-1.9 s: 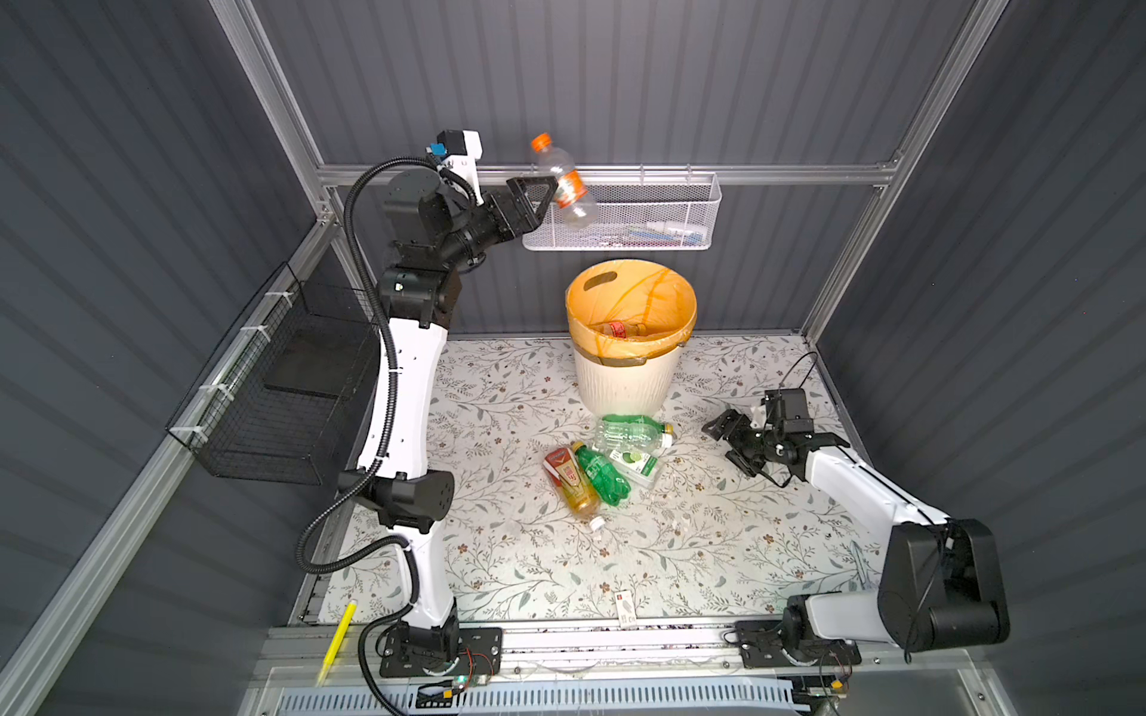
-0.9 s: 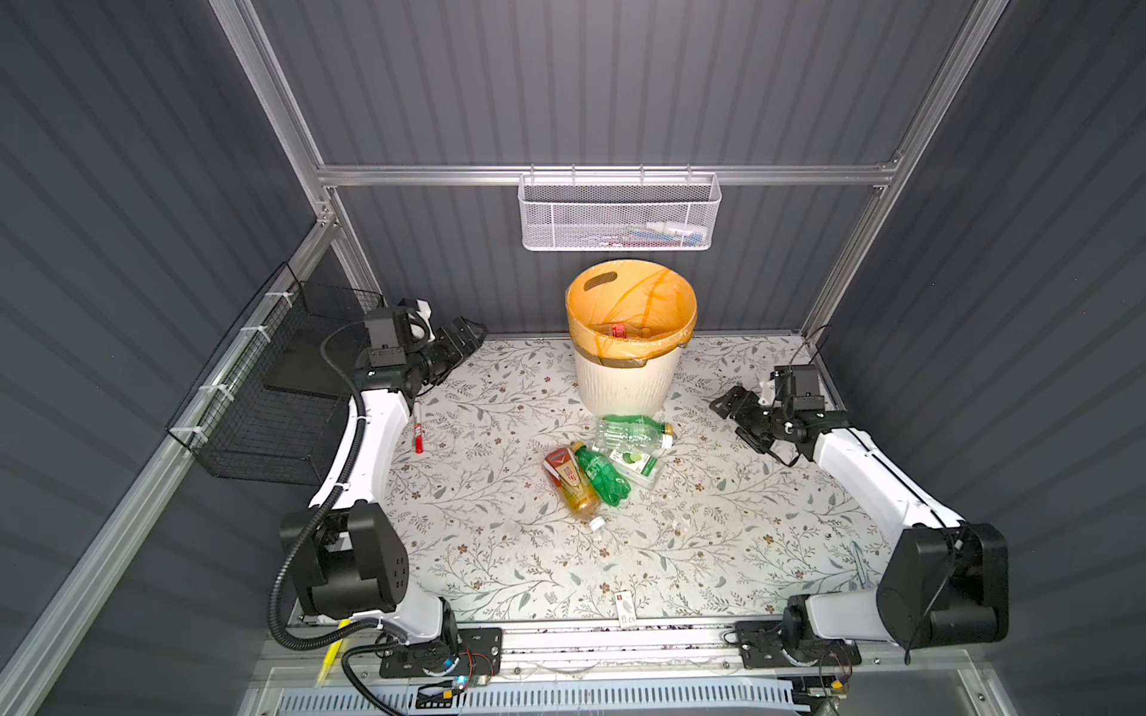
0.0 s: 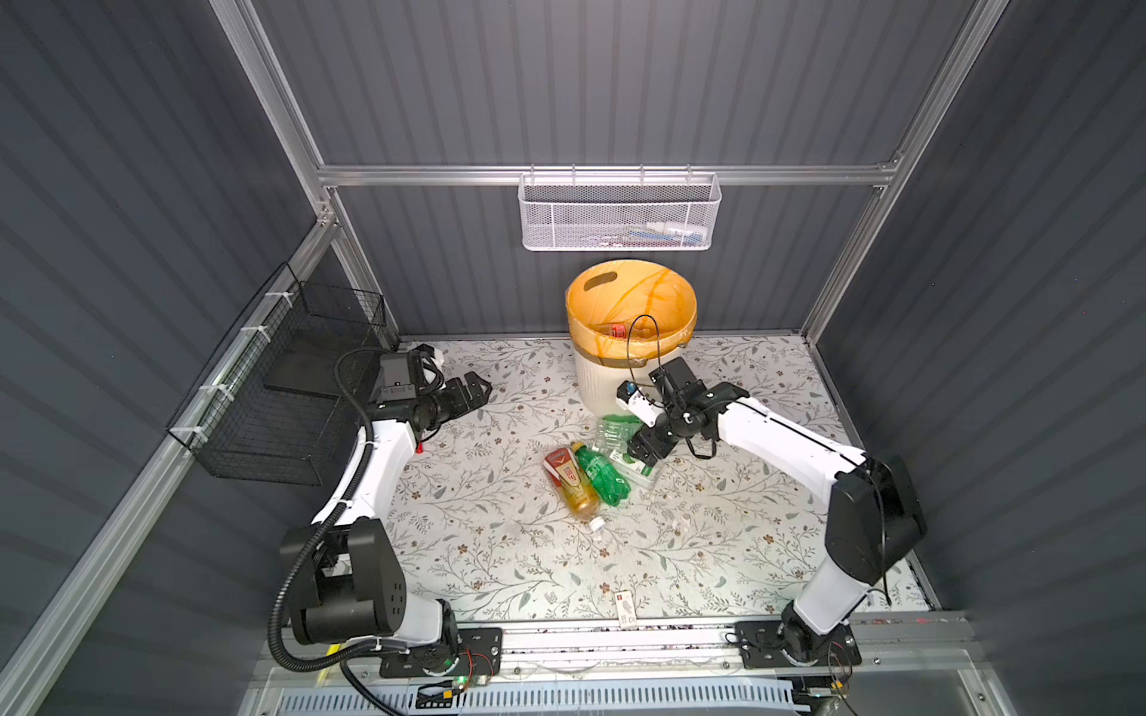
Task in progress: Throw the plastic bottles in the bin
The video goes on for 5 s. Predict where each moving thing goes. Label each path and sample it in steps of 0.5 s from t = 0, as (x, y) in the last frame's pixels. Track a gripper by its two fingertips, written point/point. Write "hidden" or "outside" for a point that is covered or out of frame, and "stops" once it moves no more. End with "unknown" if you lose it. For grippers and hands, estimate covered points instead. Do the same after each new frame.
clear bottle with white cap: (630, 437) (628, 441) (636, 442) (683, 431) (747, 460) (749, 408) (717, 254) (647, 299) (620, 317) stops
left gripper: (489, 381)/(485, 401) (489, 385)/(485, 405) (489, 385)/(485, 405) (490, 385)/(487, 405) (492, 385)/(489, 405) (495, 397)/(491, 416) (500, 406)/(497, 424) (514, 411)/(509, 430) (535, 436)/(534, 457) (556, 456)/(560, 480) (570, 457)/(573, 485)
right gripper: (630, 442)/(648, 464) (616, 447)/(638, 465) (625, 445)/(644, 464) (663, 435)/(677, 459) (734, 451)/(741, 476) (743, 391)/(758, 420) (760, 234)/(775, 279) (763, 279)/(782, 314) (742, 361)/(748, 388) (732, 391)/(731, 416) (732, 392)/(730, 417)

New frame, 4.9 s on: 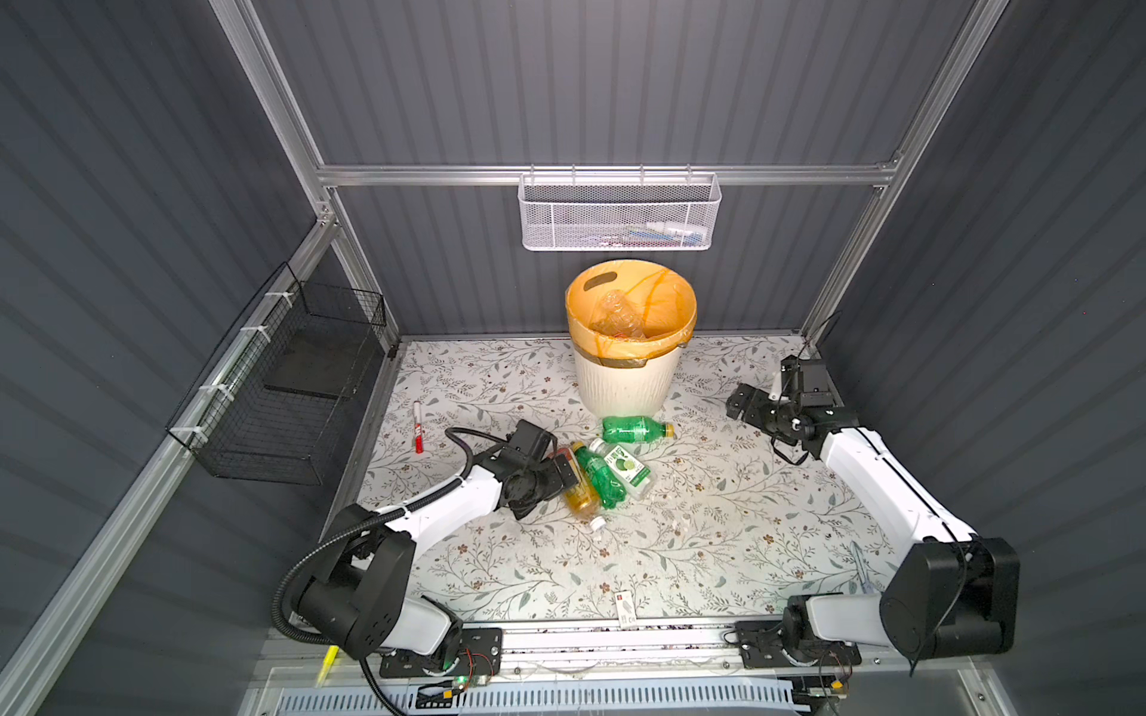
amber bottle with red label: (573, 485) (571, 490) (570, 493) (565, 497) (538, 496) (518, 435) (603, 295) (632, 324) stops
left gripper: (569, 458)/(573, 485) (574, 452)/(571, 484) (579, 458)/(565, 490) (574, 473)/(550, 498) (547, 475)/(522, 497) (525, 415)/(503, 439) (571, 209)/(564, 247) (508, 295)/(506, 321) (490, 361)/(490, 385) (483, 396)/(485, 419) (482, 396)/(484, 419)
right gripper: (732, 392)/(731, 417) (732, 393)/(729, 417) (732, 394)/(729, 417) (732, 395)/(729, 419) (727, 399)/(728, 420) (714, 406)/(722, 424) (713, 406)/(720, 424) (687, 411)/(691, 431) (632, 435)/(640, 459) (590, 452)/(602, 478) (577, 458)/(591, 487)

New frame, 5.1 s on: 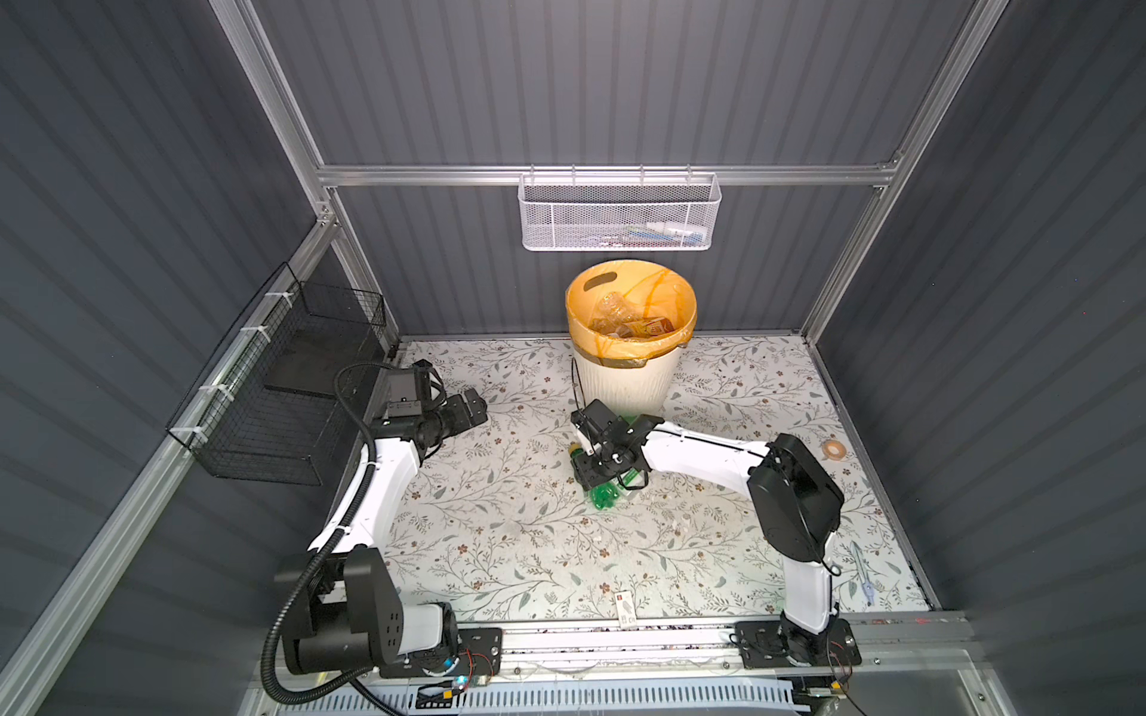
slim green bottle: (595, 476) (596, 476) (613, 454) (667, 458) (704, 415) (720, 333) (634, 314) stops
bottle with white and green label: (621, 465) (621, 465) (619, 464) (618, 464) (618, 464) (618, 464) (618, 464) (618, 464) (618, 464) (575, 474) (575, 473)
left gripper: (482, 396)/(483, 419) (480, 396)/(482, 419) (479, 394)/(482, 418) (478, 394)/(482, 417) (479, 394)/(482, 417) (481, 394)/(483, 417) (483, 395)/(485, 419) (514, 404)/(515, 427) (528, 419)/(528, 440) (525, 422)/(526, 444) (550, 427)/(551, 450)
right gripper: (575, 458)/(589, 489) (575, 460)/(589, 487) (600, 435)/(609, 462) (657, 443)/(667, 470) (711, 396)/(725, 430) (754, 303)/(768, 346) (748, 298)/(764, 344) (715, 398)/(721, 421) (659, 446)/(659, 473) (584, 456)/(587, 485) (635, 437)/(640, 462)

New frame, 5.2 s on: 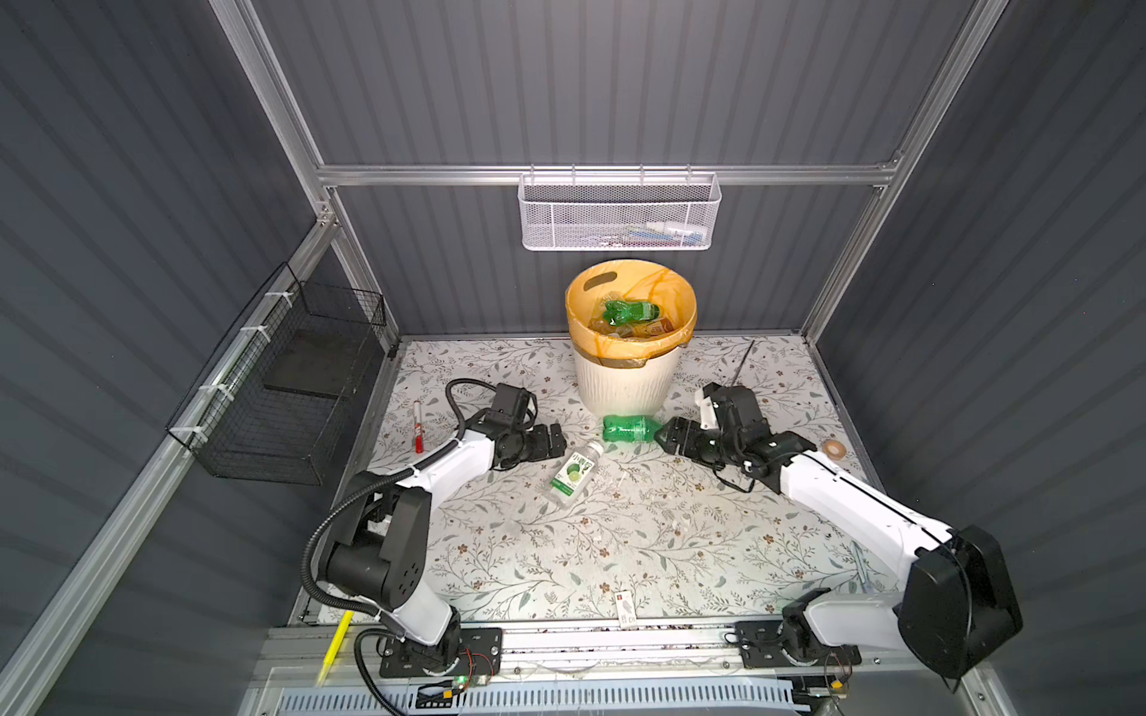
bottle with white and green label: (575, 473) (574, 472) (571, 471) (559, 468) (524, 457) (539, 406) (664, 305) (659, 335) stops
wide green bottle with yellow cap: (636, 430) (636, 430) (636, 430) (636, 430) (636, 430) (636, 430) (636, 430) (636, 430) (635, 430) (623, 440) (602, 456)
left gripper: (562, 430)/(562, 453) (592, 443)/(586, 471) (601, 460)/(589, 488) (583, 457)/(574, 484) (540, 444)/(537, 472) (528, 379)/(521, 405) (573, 237)/(556, 274) (499, 310)/(495, 338) (489, 385)/(487, 410) stops
right gripper: (659, 428)/(664, 451) (687, 435)/(694, 456) (690, 440)/(698, 462) (691, 441)/(698, 462) (688, 442)/(697, 463) (683, 440)/(693, 461) (680, 437)/(692, 457) (670, 418)/(673, 443) (633, 446)/(651, 468) (620, 456)/(640, 476) (598, 470)/(620, 491)

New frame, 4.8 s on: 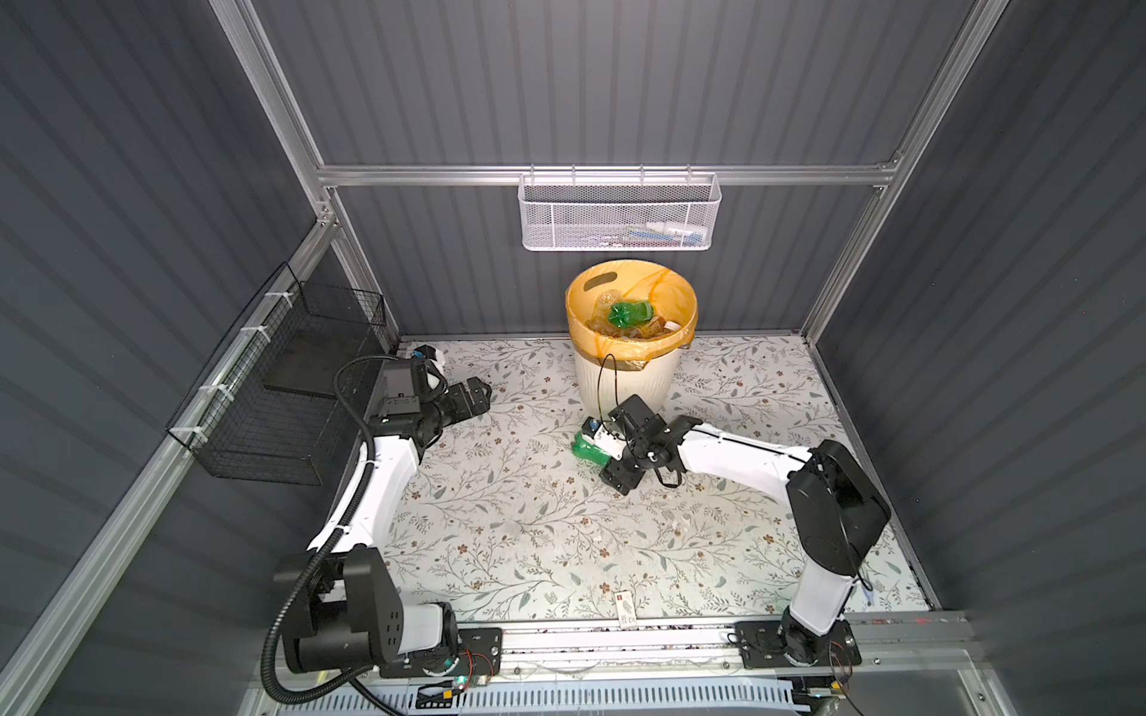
wide green bottle with yellow cap: (602, 456) (603, 456) (605, 455) (678, 464) (748, 474) (657, 359) (606, 307) (598, 319) stops
left gripper: (489, 385)/(487, 410) (491, 385)/(489, 410) (489, 385)/(487, 410) (492, 385)/(490, 410) (497, 385)/(492, 410) (498, 386)/(492, 411) (486, 396)/(486, 420) (464, 413)/(473, 437) (454, 441)/(464, 463) (466, 431)/(476, 458) (485, 431)/(489, 460)
right gripper: (602, 473)/(623, 494) (591, 465)/(614, 485) (595, 463)/(617, 482) (663, 467)/(679, 490) (727, 471)/(738, 495) (725, 328)/(745, 363) (739, 306)/(755, 341) (768, 399)/(766, 424) (775, 436)/(765, 462) (764, 422)/(755, 451) (756, 419)/(750, 449)

